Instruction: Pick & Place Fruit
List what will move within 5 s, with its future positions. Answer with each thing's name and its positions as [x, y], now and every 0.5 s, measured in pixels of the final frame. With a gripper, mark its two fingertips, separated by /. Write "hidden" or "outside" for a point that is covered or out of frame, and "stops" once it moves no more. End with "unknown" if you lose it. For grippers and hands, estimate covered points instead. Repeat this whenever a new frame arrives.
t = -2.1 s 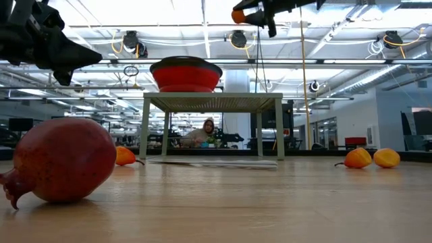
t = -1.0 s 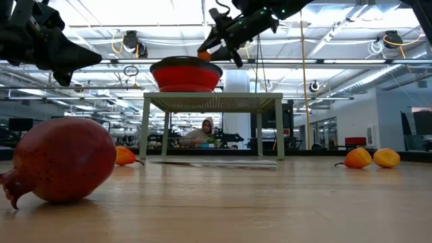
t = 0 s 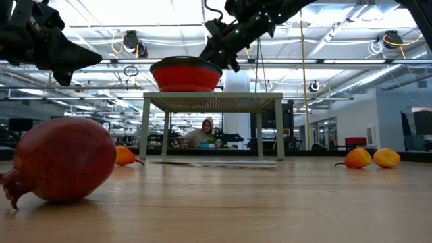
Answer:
robot's left gripper: [101, 58]/[100, 57] [101, 58]/[100, 57] [101, 58]/[100, 57] [101, 58]/[100, 57] [100, 60]/[100, 59] [100, 63]/[99, 62] [100, 62]/[100, 61] [100, 63]/[100, 61] [100, 63]/[100, 61] [100, 66]/[99, 65] [99, 68]/[99, 67]
robot's right gripper: [196, 63]/[201, 69] [195, 62]/[202, 70] [195, 26]/[198, 32] [210, 4]/[210, 4] [230, 7]/[230, 7] [271, 27]/[271, 27] [332, 70]/[332, 70] [399, 101]/[399, 101] [401, 105]/[401, 105] [393, 104]/[405, 107] [375, 103]/[408, 109]

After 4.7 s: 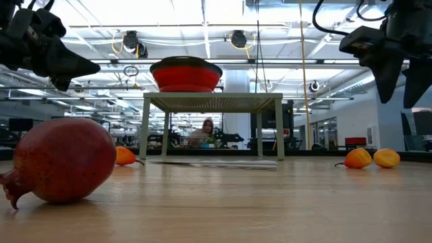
yellow pepper: [387, 158] [387, 158] [387, 158] [387, 158] [391, 158] [394, 159] [392, 156] [377, 140] [357, 114] [331, 79] [314, 57]
robot's right gripper: [385, 104]/[406, 108] [371, 104]/[406, 110] [367, 124]/[402, 126] [369, 138]/[405, 138] [366, 166]/[403, 170] [371, 167]/[401, 171] [376, 167]/[396, 170] [363, 146]/[379, 150] [345, 120]/[359, 126] [315, 74]/[321, 83] [308, 59]/[308, 67]

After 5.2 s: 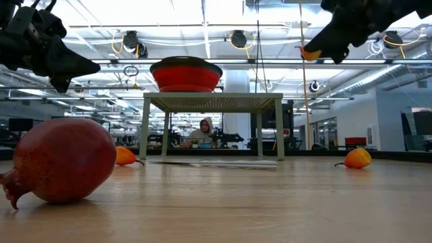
yellow pepper: [311, 52] [296, 18] hidden hidden hidden hidden hidden hidden [265, 19] [262, 18] [238, 21]
robot's right gripper: [304, 51]/[302, 57] [291, 19]/[287, 21] outside outside outside outside outside outside [258, 12]/[262, 17] [258, 15]/[263, 20] [232, 18]/[236, 22]

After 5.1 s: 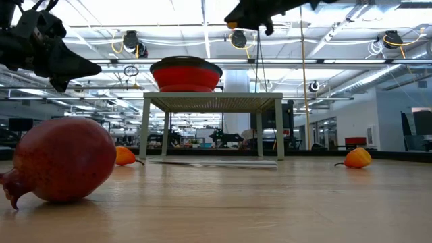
yellow pepper: [232, 22] [214, 40] [207, 57] hidden hidden hidden hidden hidden hidden hidden hidden
robot's left gripper: [100, 69]/[100, 68] [100, 70]/[100, 69] [100, 72]/[100, 71] [100, 72]/[100, 71] [100, 72]/[100, 71] [100, 72]/[100, 72] [100, 73]/[100, 72] [100, 76]/[99, 75] [99, 76]/[99, 75] [97, 73]/[97, 71] [107, 54]/[107, 52]
robot's right gripper: [226, 20]/[230, 24] [207, 37]/[210, 43] [197, 57]/[201, 62] [196, 63]/[200, 68] [195, 59]/[199, 65] [196, 54]/[201, 61] [199, 38]/[199, 38] [211, 23]/[211, 23] [250, 5]/[250, 5] [290, 14]/[290, 14] [323, 12]/[323, 12]

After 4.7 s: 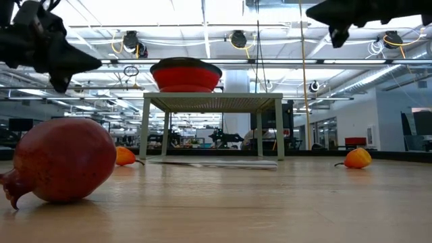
robot's left gripper: [100, 65]/[99, 64] [113, 58]/[113, 56] [130, 45]/[130, 44] [144, 35]/[144, 35] [153, 56]/[153, 56] [134, 86]/[135, 86] [131, 106]/[131, 106] [133, 127]/[132, 129] [132, 141]/[123, 150] [133, 154]/[126, 164] [129, 160]/[122, 167]
robot's right gripper: [305, 13]/[305, 13] [331, 10]/[331, 10] [343, 7]/[343, 7] [352, 17]/[352, 17] [342, 36]/[342, 36] [333, 54]/[333, 54] [333, 57]/[333, 57] stops

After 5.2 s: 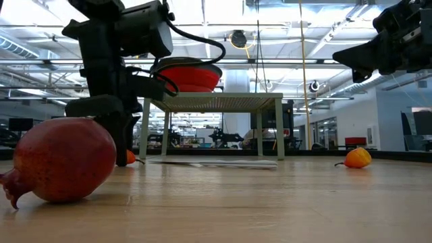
orange pepper: [124, 156] [127, 113] [157, 1] hidden hidden hidden hidden hidden hidden hidden hidden
robot's left gripper: [126, 163]/[121, 167] [129, 128]/[129, 126] [164, 10]/outside outside outside outside outside outside outside outside outside

